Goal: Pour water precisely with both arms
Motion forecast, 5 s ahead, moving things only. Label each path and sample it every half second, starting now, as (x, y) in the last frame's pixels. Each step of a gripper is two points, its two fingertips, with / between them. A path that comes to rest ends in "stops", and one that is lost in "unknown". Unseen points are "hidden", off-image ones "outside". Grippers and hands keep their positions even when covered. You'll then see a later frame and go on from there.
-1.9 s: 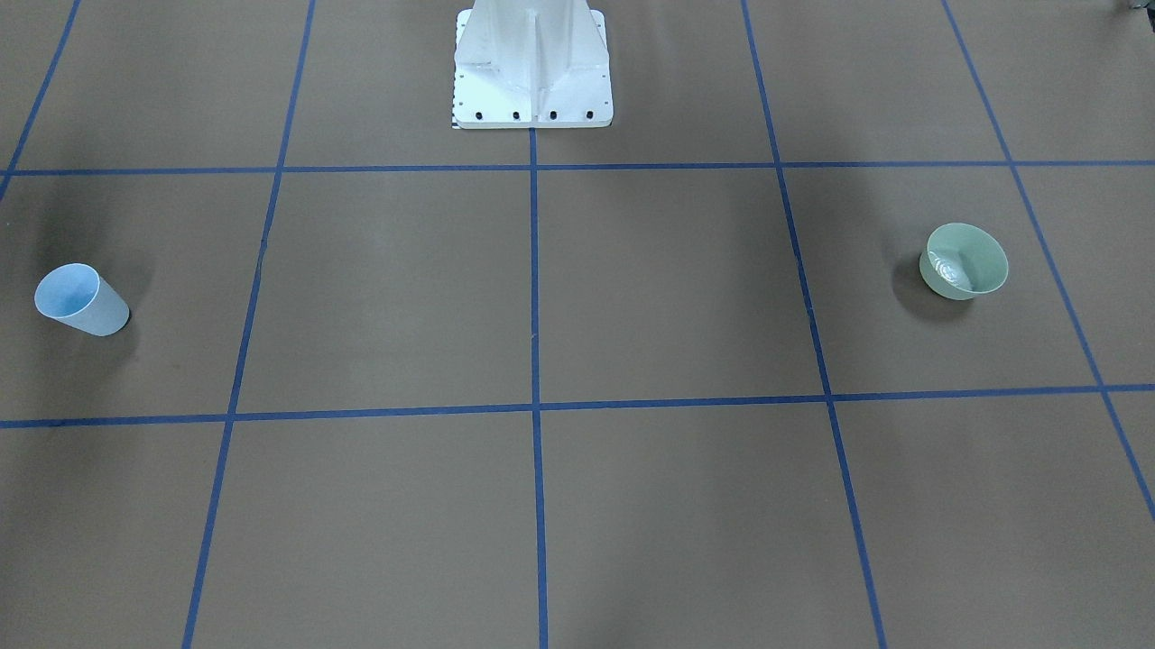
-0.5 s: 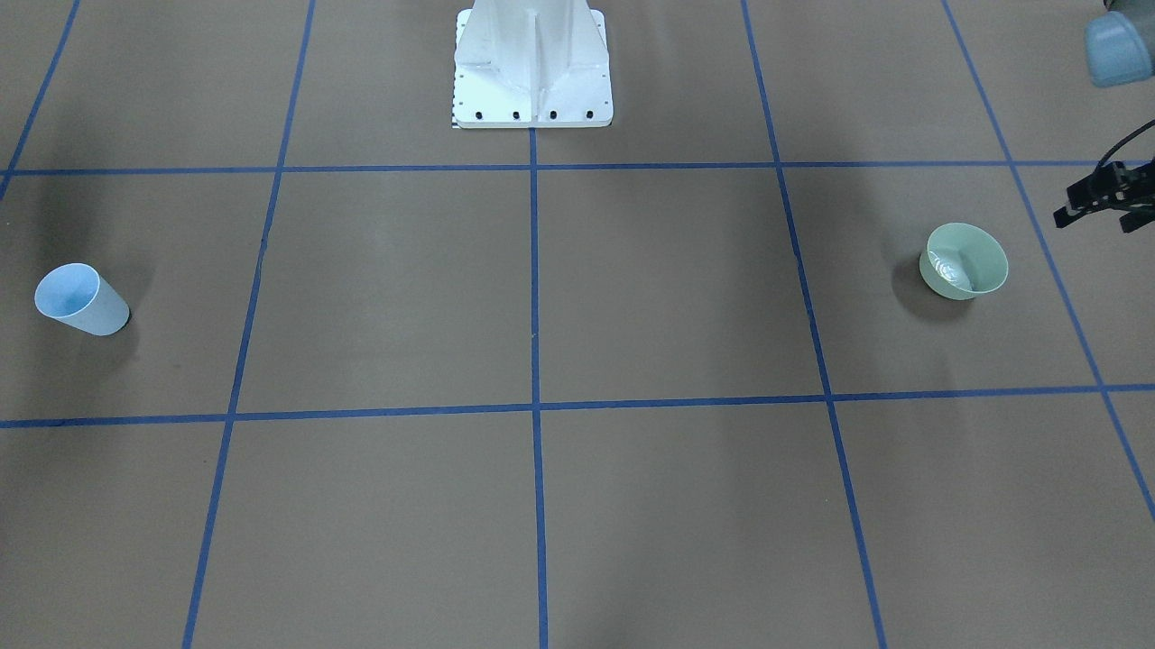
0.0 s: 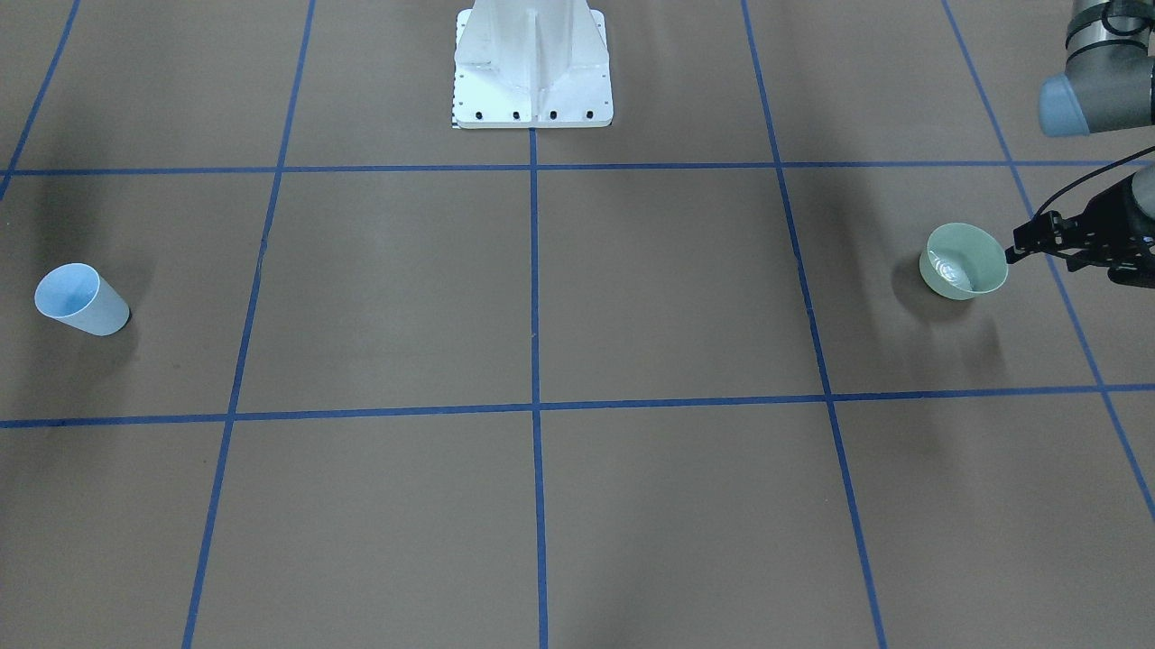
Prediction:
pale green bowl: (964, 261) (964, 261) (934, 273) (901, 287) (812, 296) (652, 301) (532, 304) stops
robot's left gripper: (1067, 267)/(1009, 258) (1036, 271)/(982, 261) (1017, 271)/(972, 262) (980, 275)/(978, 274) (850, 308)/(849, 307) (633, 295)/(632, 295) (569, 296)/(568, 296) (564, 292)/(563, 293) (568, 295)/(566, 295) (588, 291)/(547, 298) (637, 261)/(578, 266)

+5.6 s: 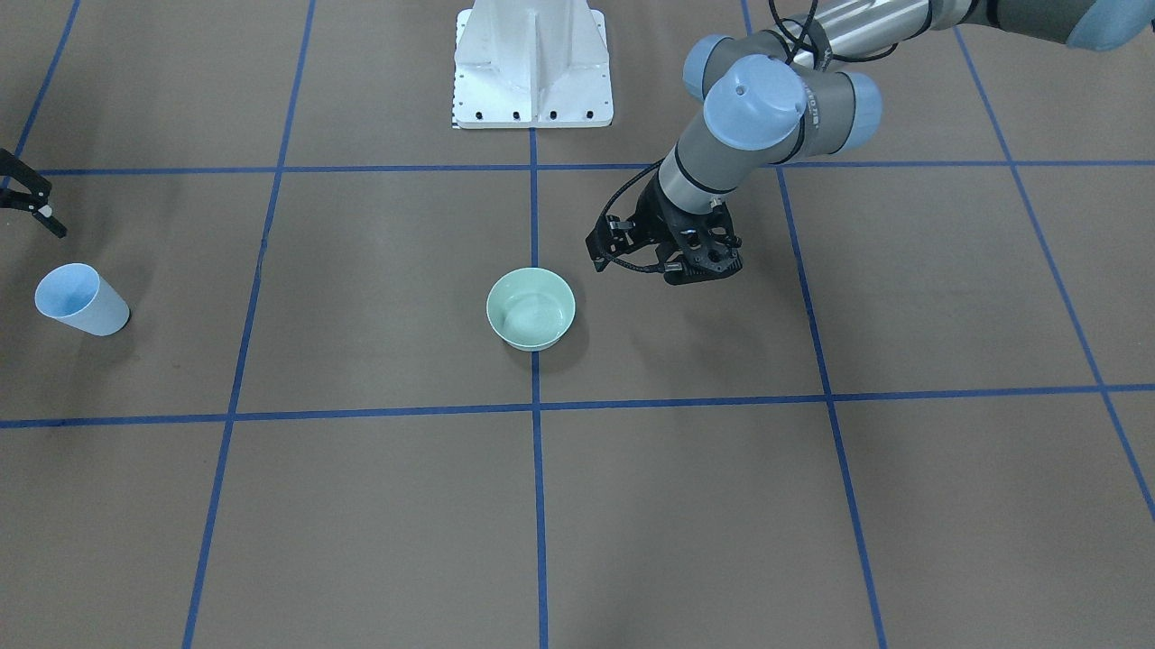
light blue cup: (81, 299) (81, 299) (81, 299) (81, 299) (82, 300) (84, 301) (85, 301) (85, 301) (85, 301) (114, 319) (150, 341)
robot's right gripper: (61, 236)/outside (43, 241)/outside (58, 249)/outside (93, 260)/(30, 300) (92, 270)/(28, 309) (101, 277)/(37, 315) (119, 283)/(56, 321) (117, 287)/(53, 324) (117, 292)/(54, 328) (117, 295)/(59, 329) (139, 310)/(92, 339)

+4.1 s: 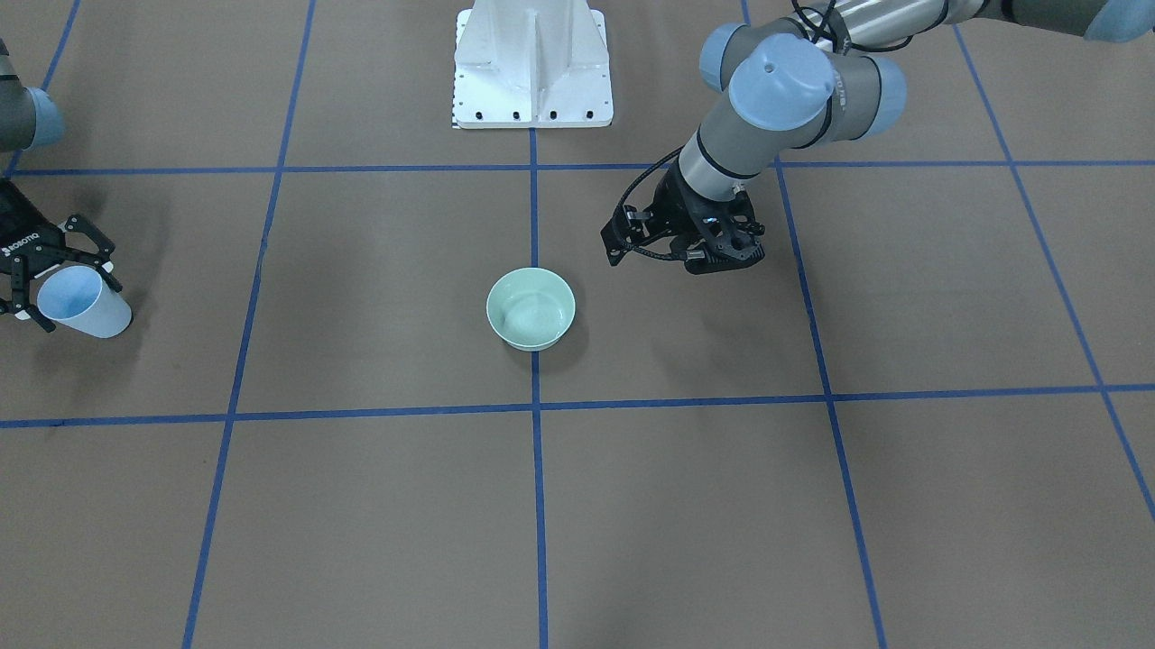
light blue cup: (85, 301) (121, 323) (158, 345) (195, 368) (291, 324) (388, 280) (464, 247) (475, 249) (475, 260) (475, 265) (475, 271)
robot's left gripper: (671, 252)/(614, 258) (672, 252)/(614, 258) (676, 247)/(617, 251) (702, 221)/(644, 221) (734, 236)/(675, 235) (811, 260)/(750, 257) (846, 268)/(786, 265) stops
robot's right gripper: (118, 292)/(54, 329) (117, 298)/(64, 328) (152, 319)/(106, 349) (229, 365)/(179, 396) (344, 316)/(295, 344) (453, 269)/(410, 294) (492, 245)/(452, 267) (493, 250)/(458, 272) (496, 261)/(465, 281) (493, 267)/(465, 287) (491, 276)/(467, 294)

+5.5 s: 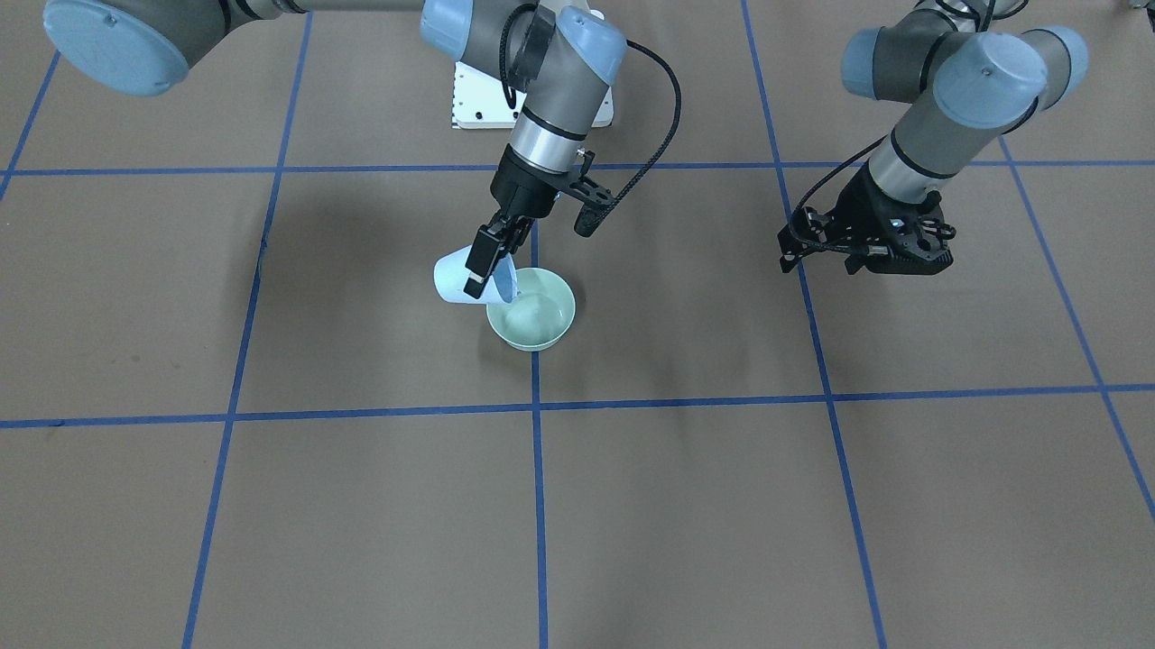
light blue cup: (475, 276) (471, 266) (470, 264) (470, 264) (464, 262) (452, 258) (440, 255) (331, 267) (187, 284) (140, 303) (96, 322)
robot's right gripper: (489, 275)/(471, 293) (483, 268)/(470, 285) (477, 264)/(466, 280) (477, 267)/(467, 282) (484, 267)/(474, 281) (494, 264)/(474, 275) (448, 261)/(409, 273) (346, 271)/(292, 285) (226, 293)/(166, 309) (170, 314)/(114, 332) (125, 329)/(69, 347)

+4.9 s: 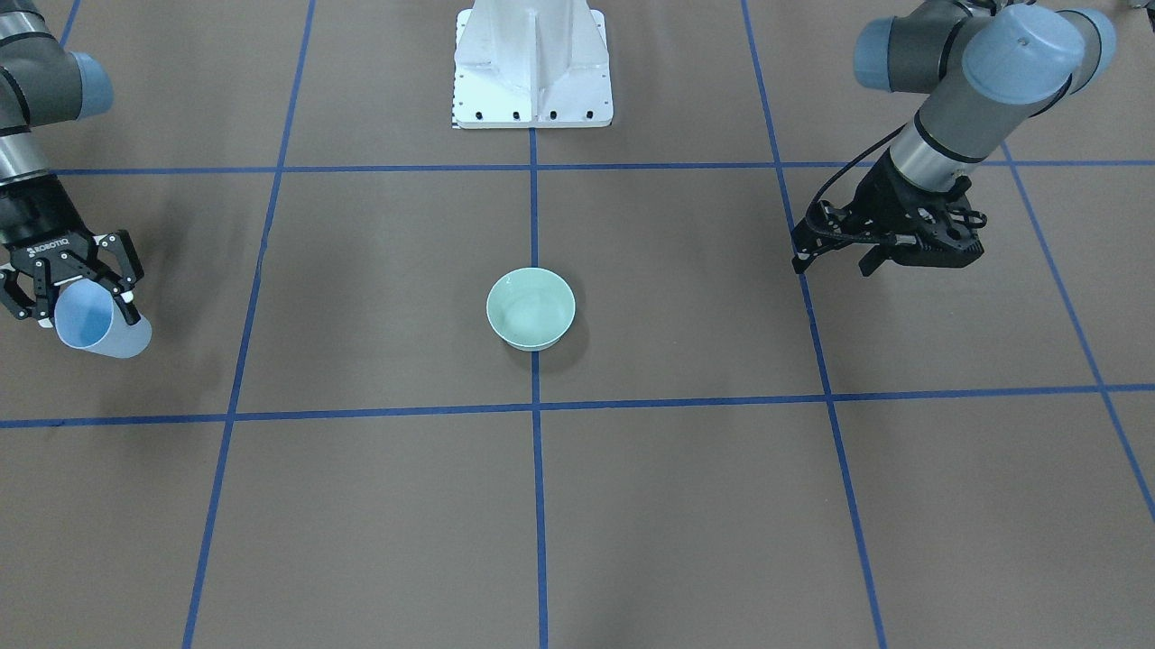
light blue cup: (101, 319) (69, 337) (54, 338) (49, 334) (54, 324) (58, 320) stops
robot's right gripper: (133, 324)/(77, 343) (99, 341)/(44, 357) (79, 345)/(27, 358) (68, 340)/(16, 353) (81, 331)/(28, 344) (87, 322)/(30, 337) (98, 313)/(27, 334) (93, 309)/(21, 329) (90, 295)/(19, 316) (66, 257)/outside (43, 242)/outside

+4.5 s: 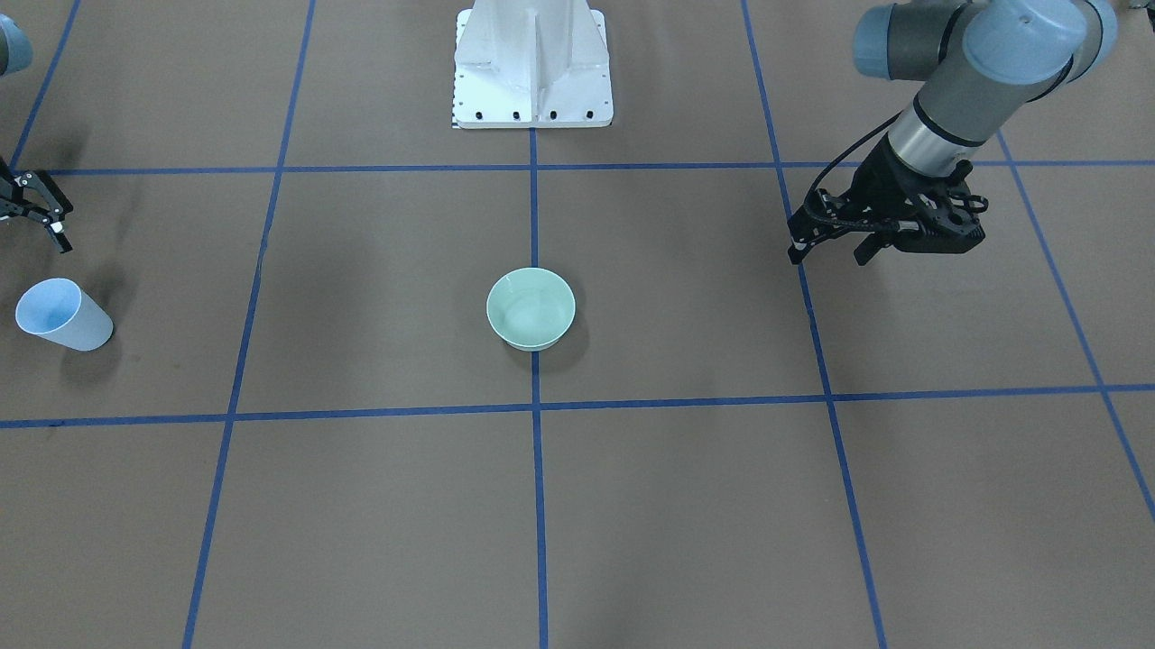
pale green bowl: (531, 308) (531, 308) (531, 308) (531, 308) (531, 308) (531, 308) (531, 308) (531, 308) (531, 308) (531, 309) (559, 311)
robot's left gripper: (854, 261)/(793, 259) (855, 262)/(794, 261) (855, 263)/(795, 262) (873, 264)/(812, 262) (902, 272)/(838, 269) (742, 271)/(680, 268) (643, 281)/(584, 278) (599, 288)/(546, 284) (590, 298)/(547, 295) (582, 302)/(558, 301) (586, 310)/(585, 310)
robot's right gripper: (65, 256)/outside (42, 242)/outside outside outside outside outside outside outside stops

